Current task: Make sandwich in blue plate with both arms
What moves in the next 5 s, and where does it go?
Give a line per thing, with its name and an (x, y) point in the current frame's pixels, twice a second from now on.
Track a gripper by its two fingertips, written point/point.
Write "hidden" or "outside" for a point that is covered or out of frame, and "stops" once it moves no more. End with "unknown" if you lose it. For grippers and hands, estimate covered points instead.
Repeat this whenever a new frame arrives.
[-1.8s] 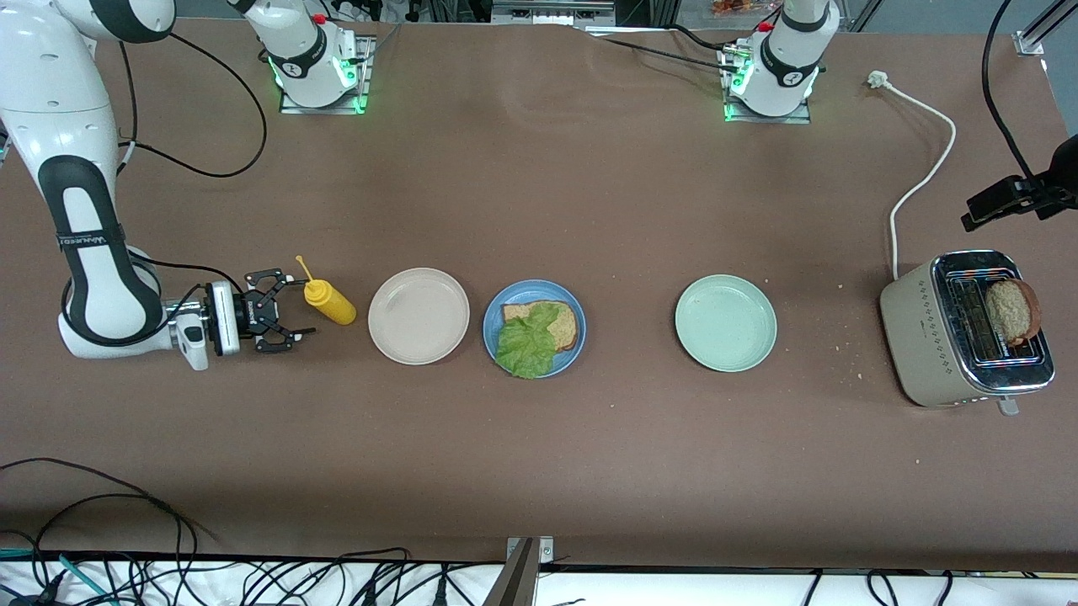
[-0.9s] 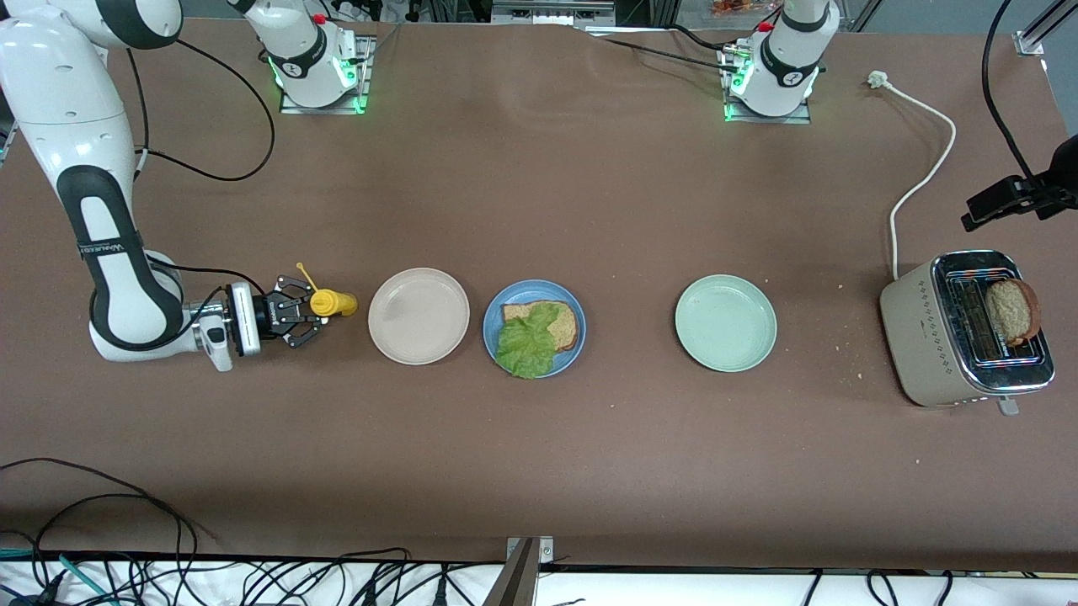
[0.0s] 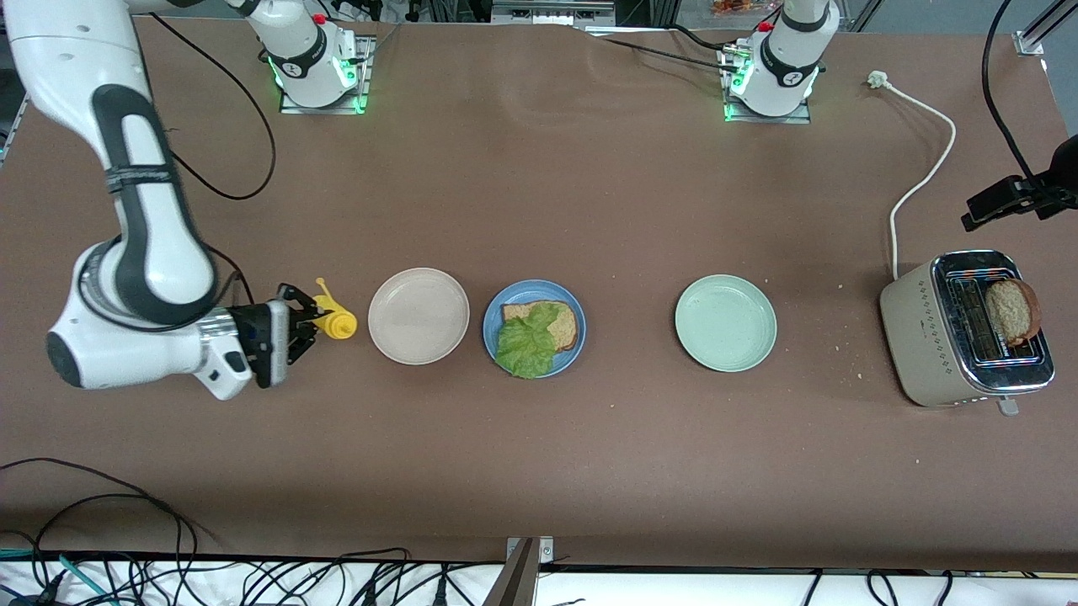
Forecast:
yellow mustard bottle: (335, 320) (397, 323) (419, 313) (436, 306) (418, 311) (388, 323) (355, 321) (342, 311) (339, 303) (336, 296) (334, 291)
robot's left gripper: (967, 224)/(1035, 213) (968, 224)/(1035, 213) (968, 224)/(1036, 213) (968, 224)/(1036, 213) (951, 237)/(1016, 226) (952, 248)/(1016, 239) (1025, 274)/outside (1023, 304)/outside (1020, 306)/(1059, 304) (1021, 307)/(1038, 306) (1041, 311)/(1047, 310)
robot's right gripper: (332, 319)/(332, 314) (370, 319)/(372, 314) (420, 309)/(421, 303) (439, 310)/(439, 304) (424, 318)/(425, 312) (381, 328)/(382, 321) (349, 326)/(349, 319) (333, 319)/(332, 313) (340, 303)/(338, 298) (342, 299)/(340, 293) (336, 317)/(327, 287)

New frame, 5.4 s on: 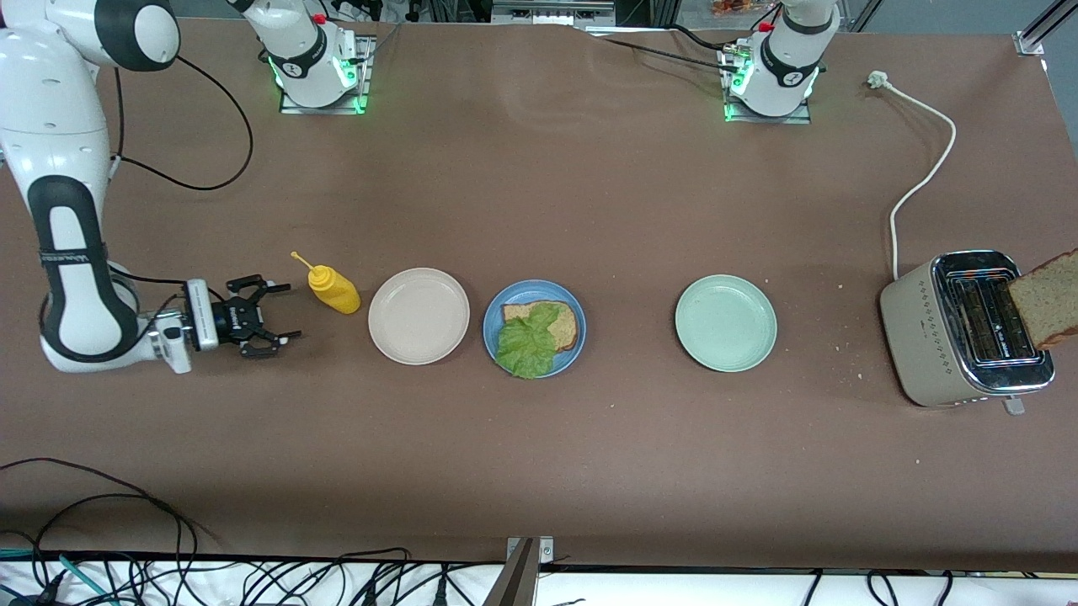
toasted bread slice: (1049, 298) (936, 297) (823, 297) (697, 296) (560, 295) (517, 292) (518, 314) (520, 329) (525, 329) stops
robot's left gripper: outside (1071, 279)/(1076, 279) (876, 285)/(882, 285) (702, 279)/(706, 279) (580, 288)/(583, 287) (534, 287)/(537, 287) (532, 316)/(535, 315) (539, 326)/(552, 323) (557, 343)/(587, 336) (639, 370)/(671, 362) (777, 342)/(827, 345)
robot's right gripper: (302, 330)/(292, 288) (242, 338)/(238, 288) (215, 324)/(227, 273) (185, 303)/(221, 262) (144, 263)/(199, 243) (139, 228)/(199, 216) (122, 221)/(183, 217) (128, 215)/(188, 218) (115, 222)/(176, 226) (77, 216)/(146, 222) (79, 217)/(147, 223)

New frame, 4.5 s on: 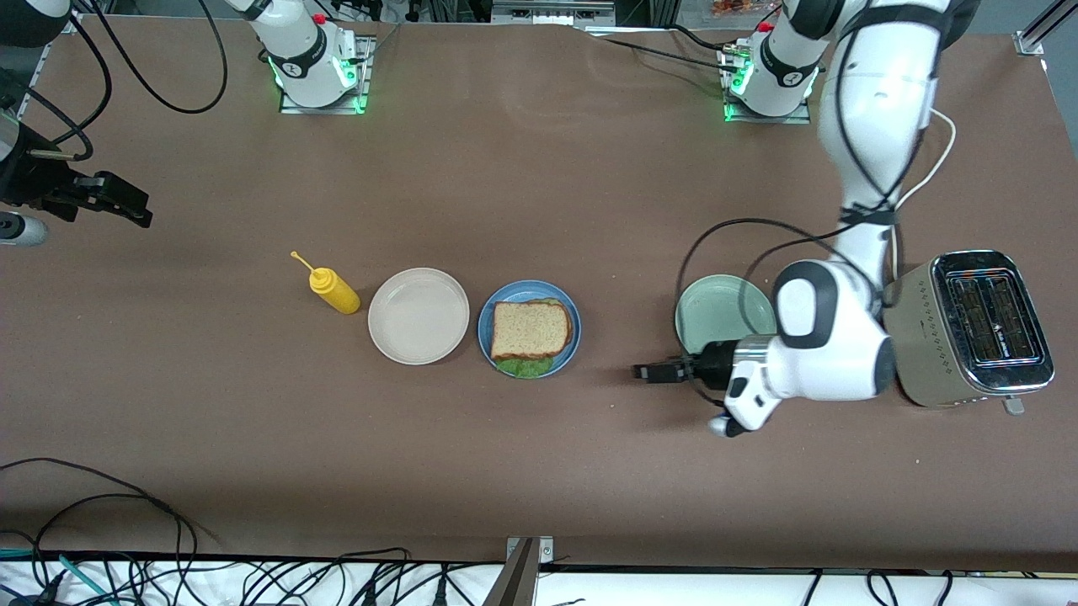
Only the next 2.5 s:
robot's left gripper: (635, 370)/(667, 362) (772, 343)/(821, 347) (873, 235)/(940, 243) (930, 195)/(1004, 197) stops

